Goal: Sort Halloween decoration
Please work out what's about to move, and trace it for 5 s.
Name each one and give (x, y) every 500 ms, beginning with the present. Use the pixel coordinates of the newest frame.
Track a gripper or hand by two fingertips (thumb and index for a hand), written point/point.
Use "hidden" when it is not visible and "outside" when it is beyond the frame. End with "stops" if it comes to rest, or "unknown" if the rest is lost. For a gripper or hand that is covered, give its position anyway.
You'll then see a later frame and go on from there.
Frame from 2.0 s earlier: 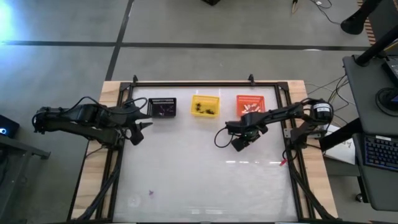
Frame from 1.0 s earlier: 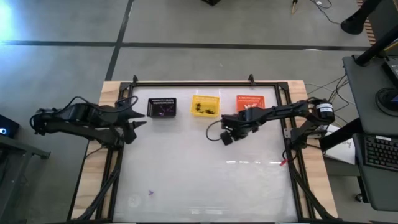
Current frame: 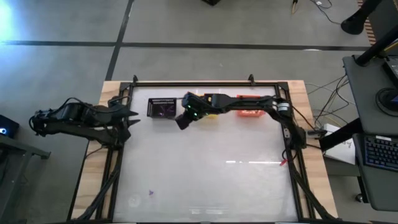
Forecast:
robot's left gripper: (139, 115)/(140, 120) (138, 113)/(140, 118) (138, 112)/(140, 117) (138, 112)/(140, 117) (139, 120)/(140, 124) (140, 134)/(142, 138) (143, 151)/(144, 155) (142, 170)/(143, 174) (149, 181)/(151, 185) (151, 188)/(153, 193) (151, 191)/(153, 196)
robot's right gripper: (184, 117)/(184, 117) (173, 107)/(173, 107) (171, 108)/(171, 108) (169, 105)/(171, 104) (163, 110)/(165, 108) (169, 95)/(172, 92) (187, 91)/(190, 89) (195, 96)/(198, 93) (197, 97)/(199, 94) (199, 100)/(202, 97) (199, 103)/(201, 101)

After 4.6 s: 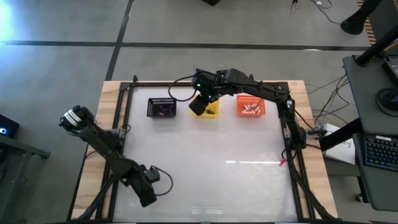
robot's left gripper: (151, 188)/(152, 193) (151, 191)/(153, 196) (148, 190)/(149, 194) (145, 191)/(147, 196) (143, 192)/(145, 196) (144, 195)/(144, 195) (144, 195)/(144, 195) (145, 193)/(145, 193) (149, 194)/(150, 197) (147, 193)/(149, 196) (146, 191)/(147, 194)

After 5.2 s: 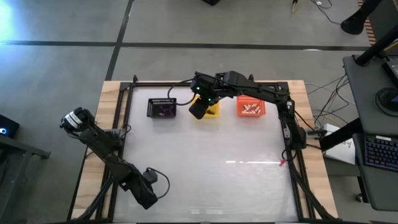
robot's left gripper: (147, 193)/(148, 196) (147, 194)/(148, 196) (149, 195)/(149, 195) (147, 178)/(147, 178) (155, 146)/(155, 146) (155, 115)/(155, 115) (157, 109)/(157, 109) (160, 106)/(161, 109) (158, 100)/(159, 103) (151, 91)/(152, 95) (143, 90)/(144, 95)
robot's right gripper: (198, 105)/(201, 102) (198, 105)/(201, 102) (198, 105)/(201, 102) (198, 105)/(201, 102) (198, 105)/(201, 102) (198, 105)/(201, 102) (198, 105)/(201, 102) (198, 105)/(201, 102) (200, 114)/(202, 111) (193, 116)/(194, 112) (235, 86)/(236, 81)

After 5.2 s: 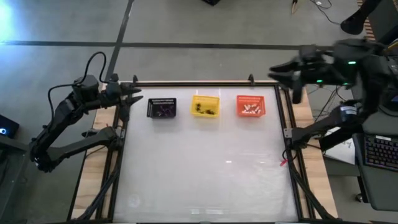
robot's left gripper: (142, 91)/(143, 96) (144, 93)/(146, 98) (146, 91)/(148, 95) (144, 88)/(146, 91) (144, 88)/(147, 91) (146, 90)/(148, 93) (147, 91)/(148, 94) (147, 94)/(149, 97) (148, 94)/(149, 97) (147, 92)/(149, 95) (154, 101)/(155, 104)
robot's right gripper: (260, 77)/(261, 72) (288, 80)/(289, 75) (300, 90)/(301, 86) (292, 102)/(292, 98) (277, 107)/(278, 103) (261, 117)/(261, 114) (251, 125)/(251, 122) (249, 129)/(249, 126) stops

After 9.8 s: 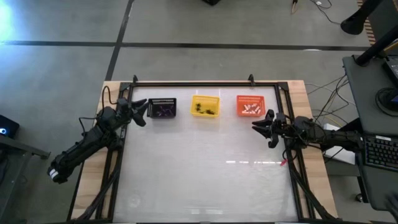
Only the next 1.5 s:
gloved human hand: (397, 196)/(387, 195) (381, 177)/(365, 172) (377, 173)/(359, 167) (377, 172)/(358, 167)

